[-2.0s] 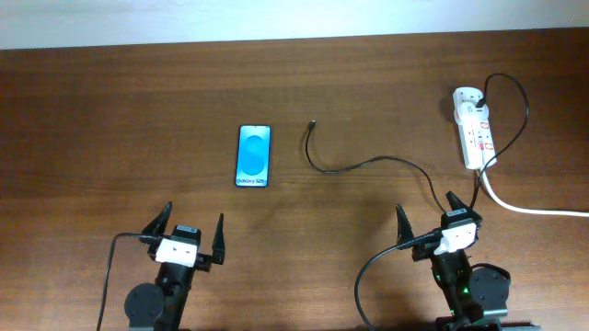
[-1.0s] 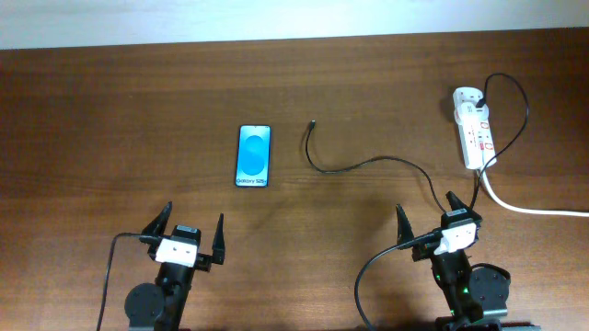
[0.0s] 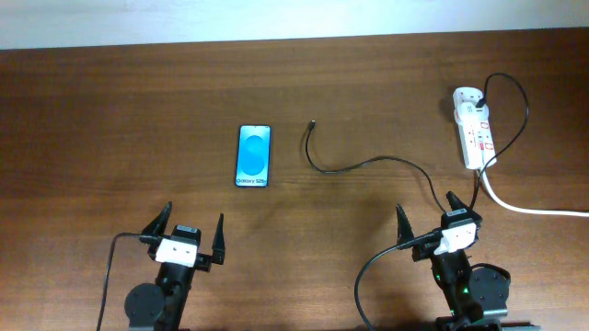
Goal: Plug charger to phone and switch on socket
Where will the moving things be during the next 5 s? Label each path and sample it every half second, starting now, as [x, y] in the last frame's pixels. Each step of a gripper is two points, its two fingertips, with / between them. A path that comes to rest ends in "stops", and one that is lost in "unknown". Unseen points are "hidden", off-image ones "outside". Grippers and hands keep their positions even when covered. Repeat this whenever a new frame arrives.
blue-screen smartphone: [253, 156] [253, 156] [253, 156] [253, 156] [253, 156] [253, 156] [253, 156] [253, 156] [248, 150] [266, 141] [288, 113]
robot's left gripper: [171, 206]/[220, 215] [164, 207]/[214, 214] [160, 175]/[210, 183] [197, 77]/[241, 87] [218, 111]/[258, 108] [224, 128]/[266, 127] [231, 150]/[270, 147] [232, 154]/[271, 151] [238, 156]/[268, 154] [236, 126]/[266, 119] [280, 135]/[295, 102]
robot's right gripper: [399, 205]/[446, 192] [399, 205]/[446, 192] [399, 205]/[446, 192] [399, 205]/[446, 192] [400, 206]/[445, 196] [403, 150]/[452, 150] [398, 154]/[445, 155] [396, 157]/[442, 159] [396, 157]/[442, 159] [396, 147]/[442, 148] [393, 147]/[439, 148]

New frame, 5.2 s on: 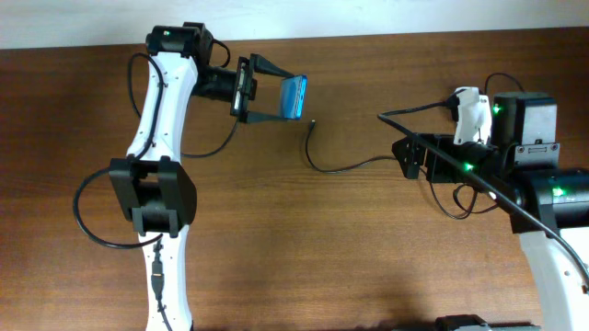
blue-screen smartphone: [293, 97] [293, 106] [291, 137] [292, 136] [295, 135] [323, 120] [385, 86] [341, 50] [341, 25] [338, 22] [287, 43]
robot's left gripper: [286, 115]/[292, 77] [280, 133]/[290, 100] [280, 150]/[292, 121] [280, 150]/[293, 120] [287, 149]/[300, 119] [279, 151]/[301, 112] [315, 96]/[327, 61] [325, 48]/[329, 22] [333, 23]/[335, 4] [336, 15]/[336, 15] [286, 31]/[286, 31]
robot's right gripper: [393, 148]/[439, 149] [382, 139]/[422, 148] [308, 125]/[330, 135] [296, 134]/[308, 140] [300, 130]/[301, 131] [326, 133]/[326, 134] [391, 80]/[392, 81] [347, 50]/[347, 50] [340, 29]/[340, 29] [341, 22]/[341, 30] [341, 32]/[355, 71]

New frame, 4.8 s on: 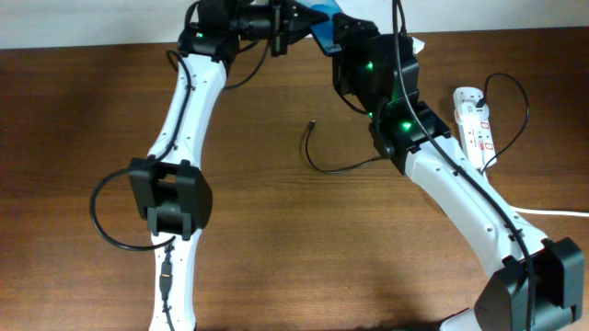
blue-screen smartphone: [329, 23] [241, 69] [226, 98] [230, 98] [230, 98] [230, 98] [230, 98] [233, 96] [240, 74] [282, 85] [281, 83]
robot's left gripper: [325, 19]/[325, 19] [225, 73]/[225, 73] [226, 94]/[226, 94] [229, 94]/[229, 94] [229, 95]/[229, 94] [229, 94]/[229, 94] [229, 94]/[229, 94] [232, 91]/[232, 90] [239, 68]/[239, 68] [280, 77]/[280, 77] [280, 76]/[280, 76]
robot's right gripper: [336, 16]/[336, 44] [357, 121]/[388, 137] [316, 100]/[337, 108] [302, 126]/[311, 130] [308, 122]/[312, 124] [311, 115]/[317, 118] [307, 123]/[312, 126] [311, 132]/[311, 132] [324, 126]/[324, 126] [292, 166]/[293, 166] [293, 150]/[293, 150]

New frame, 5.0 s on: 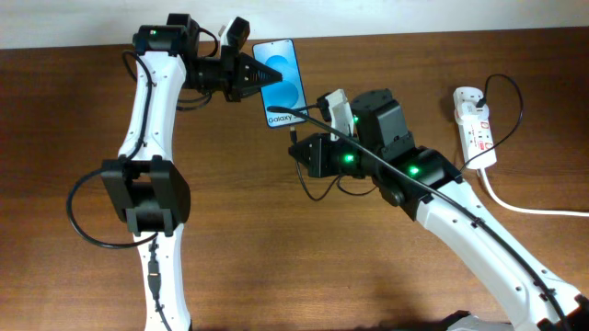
blue-screen smartphone: [281, 83] [270, 70] [268, 61] [276, 60] [285, 61] [288, 61] stops
robot's left gripper: [280, 76]/[280, 76] [267, 67]/[267, 67] [266, 50]/[266, 50] [278, 53]/[278, 53] [284, 53]/[284, 53] [289, 53]/[289, 53] stops
robot's right gripper: [293, 150]/[293, 150] [285, 150]/[285, 150] [282, 139]/[282, 139] [297, 130]/[297, 130] [297, 131]/[297, 131] [296, 132]/[297, 132] [297, 132]/[297, 132] [311, 123]/[311, 123] [306, 135]/[307, 135] [301, 133]/[302, 133] [301, 133]/[302, 133]

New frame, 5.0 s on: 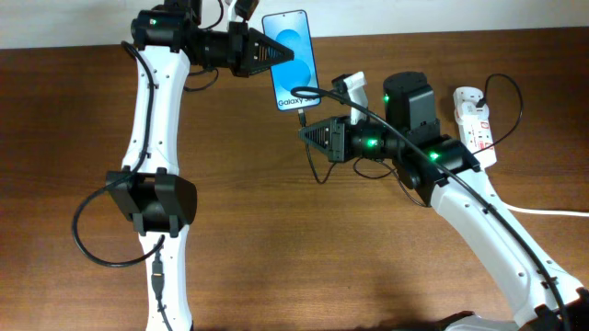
blue-screen smartphone: [292, 61] [292, 61] [292, 61] [293, 62] [289, 64] [285, 89] [282, 120] [280, 131] [276, 138] [272, 143] [271, 143]
black charger cable: [422, 165] [422, 165] [422, 164] [422, 164] [422, 164] [415, 171] [406, 178] [405, 181] stops
robot's left gripper: [291, 53]/[291, 53] [292, 54]/[292, 54] [294, 54]/[294, 54] [293, 54]/[293, 54] [289, 58]/[290, 58] [285, 64]/[285, 64] [283, 114]/[283, 114] [282, 126]/[283, 126] [277, 134]/[282, 131] [256, 143]/[273, 135] [182, 71]/[227, 58]
robot's right gripper: [301, 133]/[302, 133] [301, 132]/[301, 132] [302, 134]/[302, 133] [301, 128]/[302, 128] [298, 130]/[298, 130] [299, 140]/[312, 139] [336, 142]/[353, 147] [339, 145]/[359, 151] [338, 147]/[361, 153] [337, 148]/[367, 155] [338, 147]/[372, 155]

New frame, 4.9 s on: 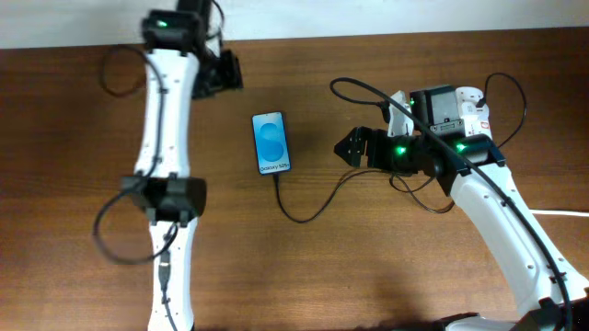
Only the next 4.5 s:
robot's left gripper: [215, 95]/[242, 87] [150, 44]/[207, 41] stops
robot's right gripper: [338, 147]/[372, 155] [340, 150]/[374, 159] [395, 155]/[432, 174] [549, 114]/[587, 149] outside [526, 106]/[552, 135] [496, 116]/[523, 143] [491, 118]/[522, 143] [491, 123]/[523, 147] [491, 117]/[524, 141]

